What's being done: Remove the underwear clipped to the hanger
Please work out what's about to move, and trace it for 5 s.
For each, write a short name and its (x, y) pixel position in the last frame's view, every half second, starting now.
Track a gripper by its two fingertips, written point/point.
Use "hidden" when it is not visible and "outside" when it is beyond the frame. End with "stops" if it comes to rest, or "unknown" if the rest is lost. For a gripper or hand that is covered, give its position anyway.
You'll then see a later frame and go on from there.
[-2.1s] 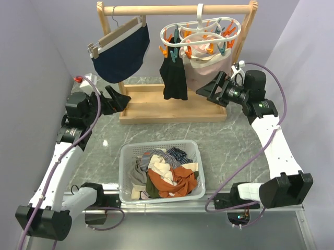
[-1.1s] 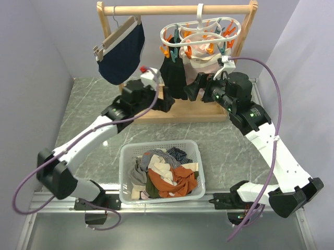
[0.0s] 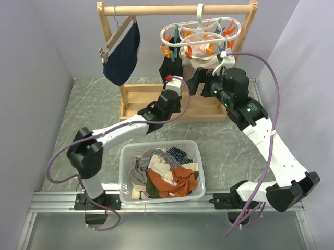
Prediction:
black underwear: (172, 72) (170, 73) (169, 76) (169, 79) (170, 83) (171, 85) (170, 86) (168, 90) (170, 90) (171, 91) (173, 91)
white underwear with pink trim: (201, 49) (201, 49) (201, 49) (201, 49) hidden hidden hidden (198, 56) stops
white oval clip hanger: (200, 34) (200, 34) (200, 34) (199, 34) (196, 35) (199, 35) (199, 36) (197, 39) stops
dusty pink underwear with cream waistband: (207, 70) (207, 70) (206, 70) (205, 70) (200, 73) (204, 71) (203, 71) (202, 71) (205, 67) stops
robot's left gripper: (176, 99)/(176, 99) (168, 99)/(168, 99) (167, 104)/(167, 104) (168, 107)/(168, 107) (168, 108)/(168, 108) (166, 106)/(166, 106) (165, 105)/(165, 105) (164, 105)/(164, 105) (163, 109)/(163, 109) (166, 108)/(166, 108) (170, 104)/(170, 104)
robot's right gripper: (186, 82)/(204, 81) (175, 69)/(193, 67) (168, 61)/(187, 59) (165, 59)/(181, 57) (170, 51)/(173, 51) (168, 54)/(172, 54) (166, 62)/(183, 60) (187, 69)/(203, 68) (179, 96)/(192, 96) (165, 123)/(179, 120) (168, 127)/(184, 119)

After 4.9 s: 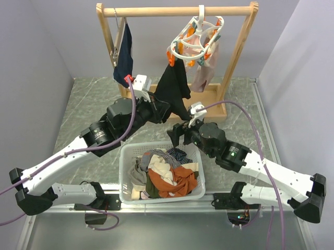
black underwear: (173, 91) (173, 91) (175, 91) (182, 94) (196, 100) (207, 103) (214, 104) (218, 104) (220, 105) (218, 103) (211, 102)
white underwear with pink trim: (199, 55) (198, 55) (197, 55) (194, 55) (188, 54) (186, 57) (186, 57) (167, 55) (183, 62) (182, 68) (185, 66)
dusty pink underwear with cream waistband: (205, 65) (204, 65) (205, 65) (204, 64) (201, 64) (200, 63) stops
robot's left gripper: (169, 104)/(169, 104) (175, 107)/(175, 107) (176, 104)/(180, 105) (149, 91)/(169, 93) (164, 82)/(178, 86) (173, 62)/(186, 66) (179, 63)/(179, 63) (150, 38)/(151, 38) (159, 51)/(175, 55) (150, 77)/(168, 77) (173, 60)/(189, 62)
robot's right gripper: (168, 130)/(184, 122) (161, 120)/(178, 111) (168, 108)/(168, 108) (189, 114)/(189, 114) (209, 112)/(209, 112) (220, 114)/(220, 114) (231, 114)/(231, 114) (236, 115)/(236, 115) (236, 115)/(236, 115) (231, 113)/(231, 113) (218, 114)/(218, 114)

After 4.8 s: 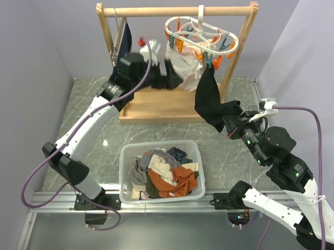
black underwear: (212, 102) (208, 101) (204, 102) (200, 104) (197, 106) (194, 107) (192, 120) (189, 139) (174, 170) (168, 181) (168, 174)
robot's left gripper: (165, 78)/(182, 80) (188, 57)/(200, 60) (196, 63)/(208, 68) (196, 61)/(210, 66) (196, 60)/(209, 64) (201, 57)/(210, 60) (202, 56)/(209, 58) (179, 63)/(196, 69) (142, 74)/(162, 78) (126, 79)/(148, 80) (113, 78)/(135, 78)
robot's right gripper: (223, 114)/(223, 114) (214, 115)/(214, 115) (207, 119)/(207, 119) (202, 123)/(202, 123) (196, 128)/(196, 128) (192, 129)/(192, 129) (193, 128)/(193, 128) (186, 128)/(186, 128) (169, 157)/(169, 157) (158, 158)/(158, 158) (142, 123)/(142, 123)

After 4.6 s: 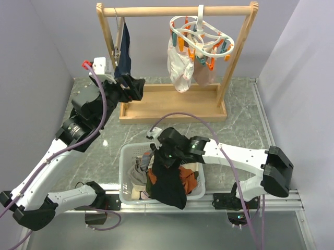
black underwear: (168, 181) (168, 172) (169, 162) (169, 159) stops
navy underwear on beige hanger: (123, 53) (123, 53) (123, 53) (123, 53) (123, 51) (122, 45) (124, 50) (124, 52) stops
robot's left gripper: (122, 79)/(143, 79) (111, 78)/(133, 77) (112, 81)/(134, 80) (118, 78)/(140, 79) (143, 76)/(161, 79) (173, 76)/(189, 83) (177, 83)/(194, 90) (177, 90)/(194, 96) (179, 94)/(179, 94) (170, 88)/(183, 90) (177, 98)/(194, 101)
robot's right gripper: (158, 161)/(158, 161) (143, 123)/(143, 123) (180, 166)/(180, 166) (170, 164)/(180, 156) (184, 127)/(197, 123) (189, 97)/(205, 96) (195, 88)/(211, 89) (195, 88)/(211, 89) (195, 87)/(210, 86) (194, 78)/(210, 76) (194, 80)/(210, 80)

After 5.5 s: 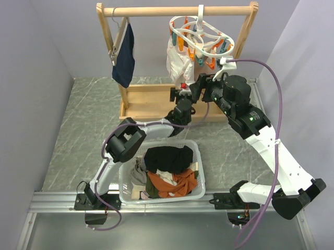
white underwear with pink trim: (180, 66) (178, 65) (183, 68) (183, 71) (183, 73) (183, 74) (181, 75) (175, 80) stops
dusty pink underwear with cream waistband: (201, 61) (201, 61) (197, 61) (194, 61) (192, 61) (191, 60) (190, 60) (189, 59) (193, 60) stops
robot's left gripper: (175, 88)/(190, 88) (177, 81)/(177, 81) (182, 85)/(183, 85) (185, 88)/(185, 88) (181, 87)/(181, 87) (181, 88)/(181, 88) (180, 88)/(181, 88) (181, 88)/(181, 88) (180, 87)/(180, 87) (182, 90)/(183, 90) (181, 87)/(184, 88)
robot's right gripper: (191, 85)/(206, 83) (191, 86)/(207, 83) (191, 75)/(207, 73) (184, 69)/(199, 68) (185, 60)/(201, 60) (193, 58)/(210, 58) (197, 51)/(202, 51) (192, 51)/(204, 51) (186, 66)/(201, 62) (172, 94)/(184, 91) (172, 84)/(172, 84)

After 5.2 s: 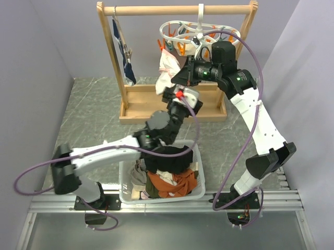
white underwear with pink trim: (174, 80) (178, 80) (179, 83) (178, 84) (177, 84) (177, 83) (176, 89) (175, 111) (164, 152) (155, 171) (156, 167)
navy underwear on beige hanger: (125, 52) (125, 52) (125, 52) (125, 52) (123, 52) (122, 51) (121, 51) (121, 51) (121, 51) (118, 50) (121, 51)
robot's left gripper: (176, 84)/(195, 92) (151, 45)/(171, 48) (162, 60)/(178, 59) (156, 52)/(170, 49) (156, 44)/(166, 41) (162, 41)/(164, 41) (163, 41)/(165, 40) (162, 41)/(166, 40) (145, 58)/(162, 54) (131, 82)/(147, 82) (129, 88)/(145, 89)
robot's right gripper: (172, 80)/(172, 80) (179, 83)/(179, 83) (182, 88)/(182, 88) (181, 90)/(181, 90) (180, 91)/(180, 91) (178, 90)/(178, 90) (177, 92)/(177, 92) (173, 106)/(173, 106) (163, 148)/(163, 148) (155, 172)/(155, 172) (152, 164)/(160, 158)

